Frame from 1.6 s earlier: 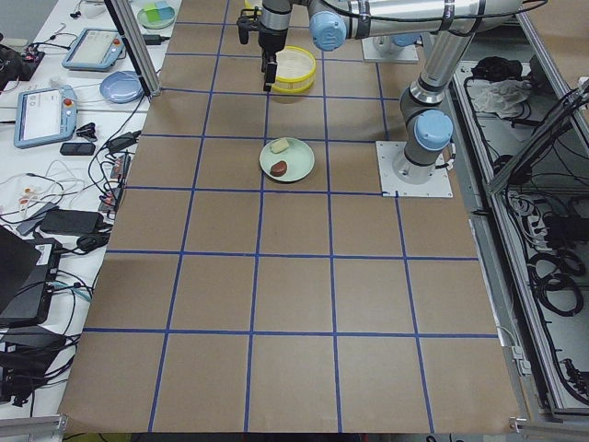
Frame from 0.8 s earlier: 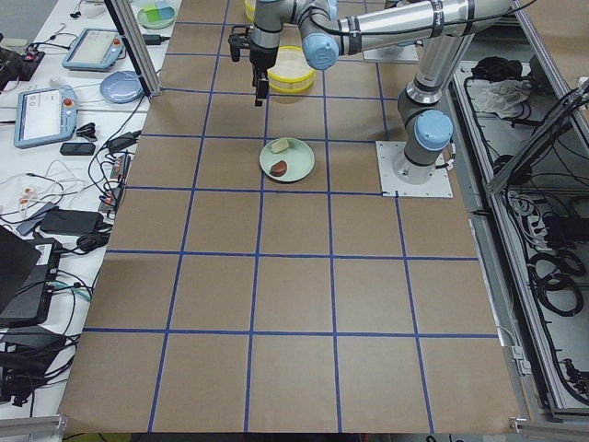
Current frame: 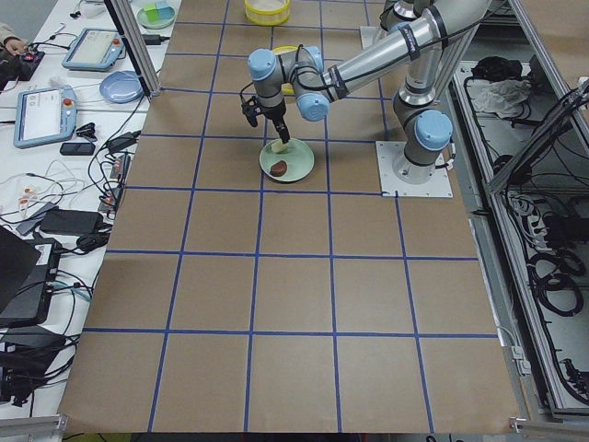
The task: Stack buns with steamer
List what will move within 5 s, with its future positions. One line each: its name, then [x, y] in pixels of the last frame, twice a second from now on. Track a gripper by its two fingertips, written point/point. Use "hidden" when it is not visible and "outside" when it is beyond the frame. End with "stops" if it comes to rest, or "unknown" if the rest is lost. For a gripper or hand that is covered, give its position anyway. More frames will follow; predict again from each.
pale yellow bun: [280, 146] [279, 146] [279, 146] [279, 142] [279, 119] [279, 96] [280, 74] [287, 69] [293, 66] stops
robot's left gripper: [286, 142]/[277, 124] [285, 152]/[276, 135] [284, 153]/[276, 138] [284, 150]/[280, 144] [276, 137]/[275, 135] [273, 91]/[272, 89] [281, 74]/[281, 73] [290, 65]/[290, 64] [293, 65]/[290, 59] [295, 66]/[287, 51] [286, 88]/[281, 74]
robot's right gripper: outside outside outside outside outside outside outside outside outside outside [274, 3]/[274, 2]

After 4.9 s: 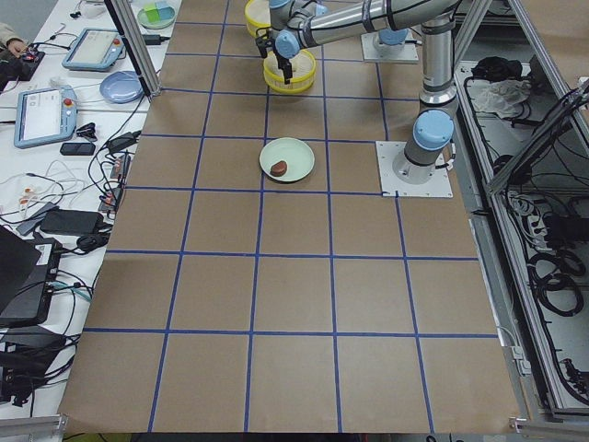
brown bun: [279, 168] [279, 168] [279, 168] [279, 168] [279, 168] [277, 167] [276, 165] [274, 164] [272, 128] [271, 90] [276, 56]
yellow steamer tier: [270, 18] [277, 29] [285, 39] [291, 48] [290, 52] stops
robot's left gripper: [288, 84]/[281, 70] [273, 111]/[270, 97] [274, 142]/[270, 127] [281, 157]/[276, 140] [285, 166]/[280, 149] [287, 174]/[281, 157] [287, 172]/[283, 162] [281, 164]/[280, 162] [273, 125]/[272, 123] [279, 87]/[278, 85] [285, 47]/[284, 45]
robot's right gripper: [273, 2]/[273, 1] [284, 18]/[284, 16] [289, 30]/[288, 29] [290, 38]/[290, 36] [289, 39]/[289, 38] [288, 40]/[288, 38] [289, 40]/[289, 39] [290, 41]/[290, 40] [290, 41]/[290, 39] [281, 31]/[281, 22] outside

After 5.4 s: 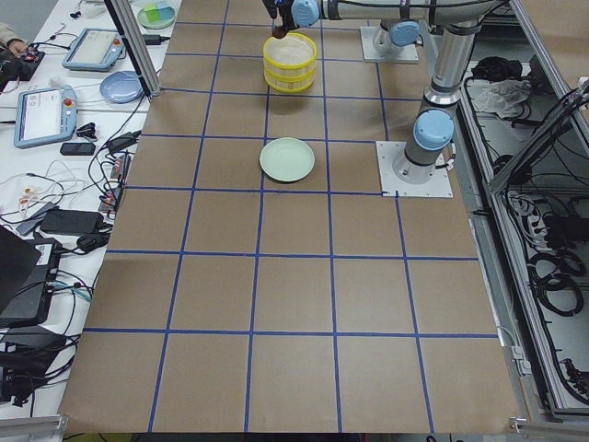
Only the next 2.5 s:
brown bun: [280, 31] [288, 44] [297, 57] stops
robot's left gripper: [286, 33]/[285, 32] [291, 42]/[288, 38] [297, 48]/[287, 33] [283, 55]/[274, 37] [274, 66]/[270, 49] [279, 60]/[273, 43]

